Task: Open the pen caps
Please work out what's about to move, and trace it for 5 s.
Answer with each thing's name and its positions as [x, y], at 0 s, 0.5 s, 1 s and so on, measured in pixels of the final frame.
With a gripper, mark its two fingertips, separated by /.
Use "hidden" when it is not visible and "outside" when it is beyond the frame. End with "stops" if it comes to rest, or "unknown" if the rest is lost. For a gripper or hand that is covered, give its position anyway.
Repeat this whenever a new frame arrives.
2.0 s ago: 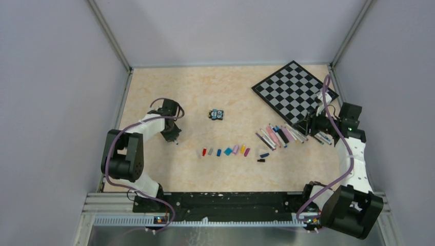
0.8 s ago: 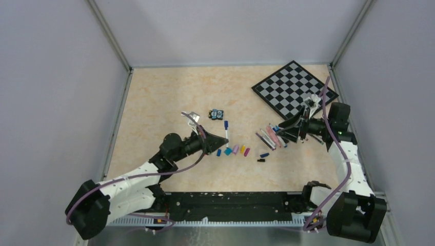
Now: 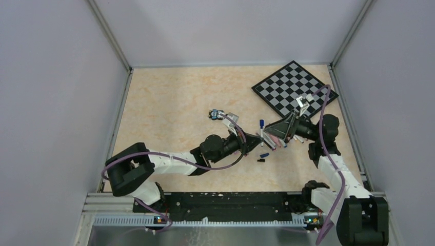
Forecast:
white marker pen: [262, 135] [265, 135] [265, 135] [265, 142] [265, 145] [265, 145] [265, 145] [264, 144] [270, 143] [285, 138] [299, 132]
blue pen cap: [262, 123] [265, 123] [264, 122] [262, 131] [262, 135] [262, 135] hidden hidden hidden hidden hidden
robot's left gripper: [263, 138]/[263, 138] [266, 139]/[266, 139] [264, 137]/[268, 139] [245, 128]/[254, 136] [262, 132]/[268, 137] [262, 131]/[266, 132] [266, 133]/[267, 133] [251, 106]/[251, 106] [227, 100]/[227, 100] [221, 150]/[221, 150] [246, 159]/[246, 159]
robot's right gripper: [264, 128]/[265, 126] [261, 129]/[262, 128] [260, 131]/[260, 131] [260, 140]/[260, 140] [260, 144]/[260, 143] [260, 143]/[260, 143] [260, 143]/[260, 142] [259, 140]/[259, 140] [269, 135]/[269, 135] [290, 127]/[290, 127] [295, 126]/[295, 126]

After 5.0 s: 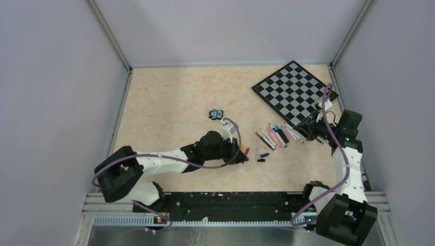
white marker pen: [300, 132] [300, 132] [300, 132] [300, 132] [301, 132] [304, 132] [312, 133] [319, 134] stops
robot's left gripper: [247, 158]/[247, 158] [265, 150]/[265, 150] [268, 148]/[268, 148] [266, 147]/[269, 147] [264, 144]/[269, 145] [240, 131]/[254, 137] [220, 142]/[233, 149] [219, 142]/[232, 149] [219, 142]/[231, 150] [218, 142]/[230, 149] [212, 137]/[225, 145]
robot's right gripper: [295, 126]/[295, 126] [295, 125]/[296, 125] [295, 125]/[296, 125] [295, 125]/[296, 125] [295, 125]/[296, 125] [308, 122]/[308, 122] [318, 127]/[319, 127] [319, 124]/[320, 124] [316, 127]/[318, 126] stops

